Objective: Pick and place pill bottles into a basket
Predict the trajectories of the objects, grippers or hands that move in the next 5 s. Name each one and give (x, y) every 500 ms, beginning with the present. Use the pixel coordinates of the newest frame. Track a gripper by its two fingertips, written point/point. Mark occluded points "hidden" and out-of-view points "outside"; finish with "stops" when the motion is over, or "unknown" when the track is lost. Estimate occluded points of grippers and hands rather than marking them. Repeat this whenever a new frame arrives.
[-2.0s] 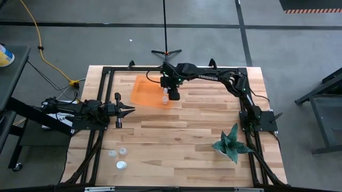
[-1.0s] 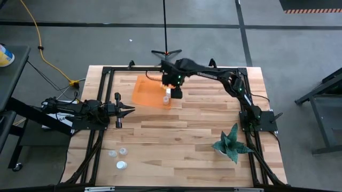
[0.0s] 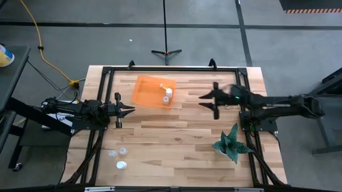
robot's left gripper: (135, 107)/(135, 110) (135, 107)/(135, 110) (135, 107)/(135, 110) (134, 105)/(135, 108) (131, 96)/(131, 108) (147, 111)/(145, 121) (129, 124)/(135, 131) (119, 142)/(126, 148) (120, 148)/(125, 155) stops
robot's right gripper: (198, 103)/(198, 98) (210, 107)/(210, 103) (216, 104)/(216, 102) (214, 106)/(214, 105) stops

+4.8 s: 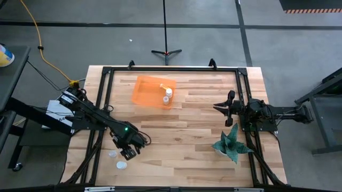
small white pill bottle: (123, 151) hidden hidden hidden hidden hidden hidden hidden hidden (144, 90) (144, 90)
robot's left gripper: (120, 148)/(124, 155) (126, 145)/(128, 150) (143, 111)/(145, 116) (146, 87)/(148, 91) (141, 88)/(144, 91) (140, 87)/(143, 92) (137, 86)/(140, 91) (141, 109)/(143, 116) (128, 137)/(128, 145) (108, 141)/(110, 149) (109, 145)/(115, 155)

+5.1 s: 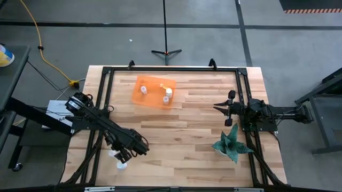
small white pill bottle: (113, 154) (113, 154) (113, 154) (113, 154) (112, 153) (119, 141) hidden hidden hidden hidden hidden
robot's left gripper: (108, 145)/(115, 156) (108, 148)/(115, 159) (107, 149)/(113, 159) (109, 149)/(114, 159) (110, 152)/(112, 158) (114, 142)/(116, 148) (142, 104)/(144, 110) (148, 92)/(150, 97) (143, 92)/(144, 98) (140, 94)/(140, 100) (139, 95)/(140, 102)

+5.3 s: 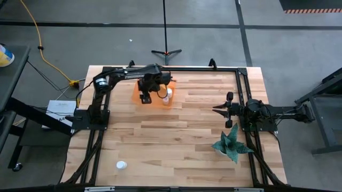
large white pill bottle: (122, 165) (122, 165) (122, 165) (122, 165) (122, 165) (122, 165) (122, 165) (121, 165) (121, 165) (121, 165) (127, 154)
robot's left gripper: (140, 90)/(141, 98) (146, 103)/(149, 111) (135, 138)/(142, 146) (115, 155)/(121, 163) (117, 161)/(124, 168) (119, 161)/(126, 168) (114, 162)/(121, 170) (116, 162)/(122, 170) (117, 162)/(122, 170) (118, 163)/(121, 169) (123, 159)/(126, 165)

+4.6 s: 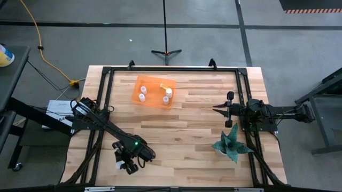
large white pill bottle: (121, 165) (128, 151) (141, 124) (148, 98) (149, 94) (151, 97) stops
robot's left gripper: (118, 163)/(121, 169) (125, 155)/(128, 161) (139, 122)/(143, 127) (147, 93)/(150, 99) (146, 93)/(148, 99) (145, 92)/(148, 100) (162, 80)/(164, 85) (180, 101)/(180, 102) (165, 110)/(165, 111) (141, 112)/(141, 113) (135, 113)/(135, 114)

